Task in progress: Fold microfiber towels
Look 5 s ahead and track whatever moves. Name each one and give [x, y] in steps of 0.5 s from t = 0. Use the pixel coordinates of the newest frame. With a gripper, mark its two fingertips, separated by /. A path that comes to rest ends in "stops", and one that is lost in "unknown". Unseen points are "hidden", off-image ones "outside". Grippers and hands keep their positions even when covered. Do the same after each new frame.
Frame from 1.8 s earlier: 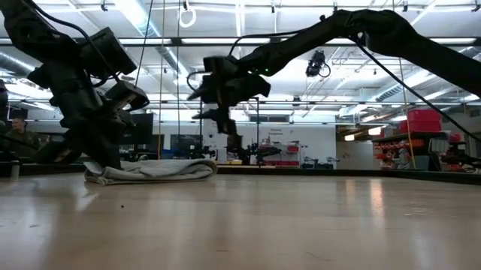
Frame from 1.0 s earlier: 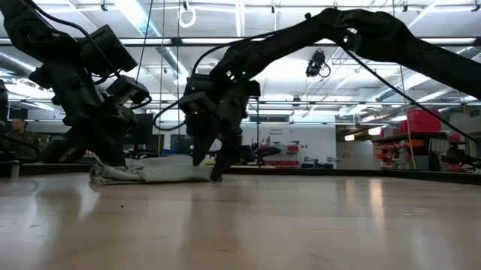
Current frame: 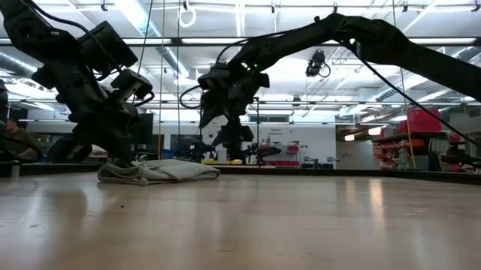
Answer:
robot's left gripper: [131, 160]/[132, 160] [136, 156]/[137, 155] [128, 150]/[128, 150] [125, 169]/[126, 168] [147, 132]/[148, 130] [138, 100]/[139, 97] [151, 28]/[152, 25] outside outside stops
robot's right gripper: [201, 129]/[213, 146] [208, 103]/[216, 124] [198, 97]/[204, 117] [186, 94]/[192, 115] [181, 22]/[176, 42] [196, 114]/[205, 131] [193, 141]/[202, 155] [214, 157]/[226, 170] [225, 161]/[237, 174] [191, 150]/[202, 162] [187, 164]/[198, 179]

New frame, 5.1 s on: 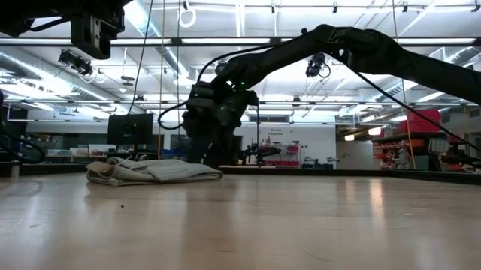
grey microfiber towel: [153, 172] [161, 172] [162, 172] [162, 172] [162, 172] [159, 172] [163, 168] [168, 165] [173, 163] [180, 158] [177, 155]
robot's left gripper: outside outside outside outside outside outside outside [149, 40]/[149, 39] [161, 134]/[161, 134] [146, 173]/[146, 173] [147, 180]/[147, 180]
robot's right gripper: [191, 165]/[201, 180] [194, 156]/[205, 172] [197, 151]/[208, 163] [220, 157]/[232, 170] [209, 162]/[223, 179] [208, 168]/[215, 177] [209, 160]/[209, 161] [207, 152]/[208, 153] [210, 143]/[210, 143] [209, 135]/[209, 135] [185, 121]/[185, 121]

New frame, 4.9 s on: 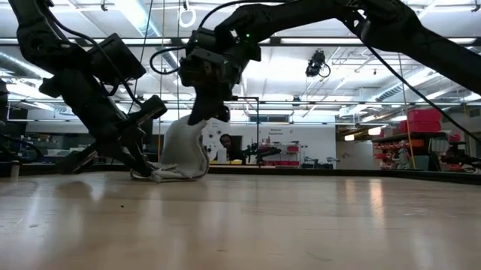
grey microfiber towel: [177, 154] [176, 158] [176, 159] [176, 159] [179, 159] [158, 164] [120, 171] [114, 172] [116, 172] [118, 172] [137, 169]
robot's left gripper: [147, 180]/[147, 180] [149, 179]/[149, 179] [149, 179]/[149, 179] [152, 176]/[152, 176] [142, 134]/[142, 134] [120, 121]/[120, 121] [114, 119]/[114, 119] [71, 153]/[74, 151] [69, 182]/[71, 181] [67, 182]/[69, 181] [65, 182]/[66, 181]
robot's right gripper: [192, 125]/[192, 125] [178, 134]/[179, 135] [175, 130]/[178, 137] [167, 121]/[173, 137] [148, 99]/[152, 116] [210, 154]/[210, 154] [193, 142]/[193, 142] [189, 111]/[207, 133] [186, 135]/[207, 154] [188, 164]/[211, 187] [156, 158]/[170, 174]

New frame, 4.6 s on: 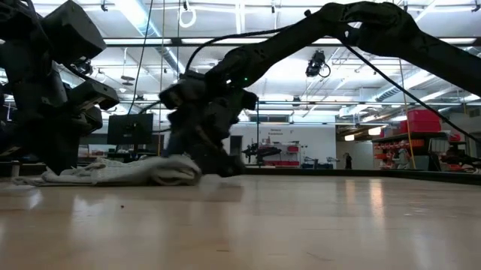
grey microfiber towel: [118, 172] [142, 168] [166, 164] [178, 162] [182, 157] [172, 159] [162, 161] [155, 158] [152, 160] [150, 161] [148, 163]
robot's left gripper: [66, 182]/[68, 181] [65, 182]/[66, 181] [76, 176]/[77, 175] [131, 158]/[131, 158] [132, 185]/[132, 185] [133, 189]/[133, 189] [122, 184]/[122, 184] [95, 165]/[95, 164] [97, 143]/[98, 143] [114, 104]/[114, 103] [124, 46]/[124, 44]
robot's right gripper: [170, 158]/[192, 183] [168, 152]/[173, 159] [215, 138]/[216, 139] [218, 144]/[219, 145] [196, 130]/[197, 131] [156, 148]/[157, 150] [145, 142]/[161, 158] [122, 113]/[138, 137] [122, 114]/[132, 128] [121, 165]/[126, 170] [121, 77]/[130, 96]

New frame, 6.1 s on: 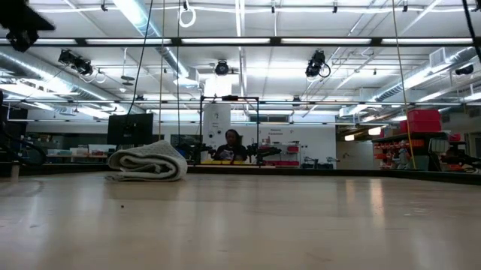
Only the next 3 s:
robot's left gripper: [55, 24]/[55, 24] [46, 59]/[46, 58] [78, 42]/[78, 41] stops
robot's right gripper: outside outside [402, 27]/[385, 44] outside/[381, 23] outside outside outside

